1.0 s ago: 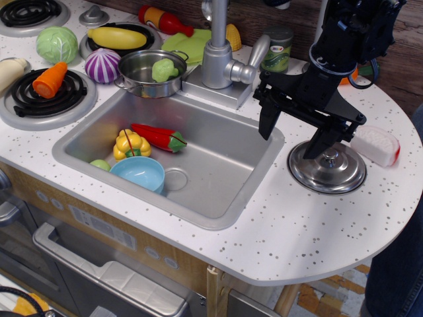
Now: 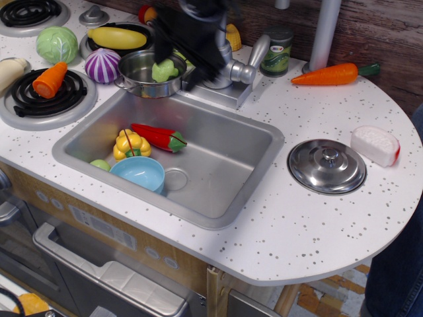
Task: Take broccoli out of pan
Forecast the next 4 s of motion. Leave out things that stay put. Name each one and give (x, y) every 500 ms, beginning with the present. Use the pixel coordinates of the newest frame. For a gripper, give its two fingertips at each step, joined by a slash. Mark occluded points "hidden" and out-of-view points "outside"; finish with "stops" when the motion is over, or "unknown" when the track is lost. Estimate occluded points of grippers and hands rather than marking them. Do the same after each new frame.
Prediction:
green toy broccoli: (165, 71) (165, 71) (165, 71) (164, 70) (162, 69) (154, 66) (151, 40) (198, 105) (195, 137)
black gripper: (159, 63)/(188, 89) (154, 61)/(180, 85) (149, 59)/(171, 81) (150, 63)/(169, 82) (152, 65)/(169, 82) (145, 62)/(161, 78) (136, 38)/(159, 57) (180, 104)/(210, 122) (179, 137)/(207, 153)

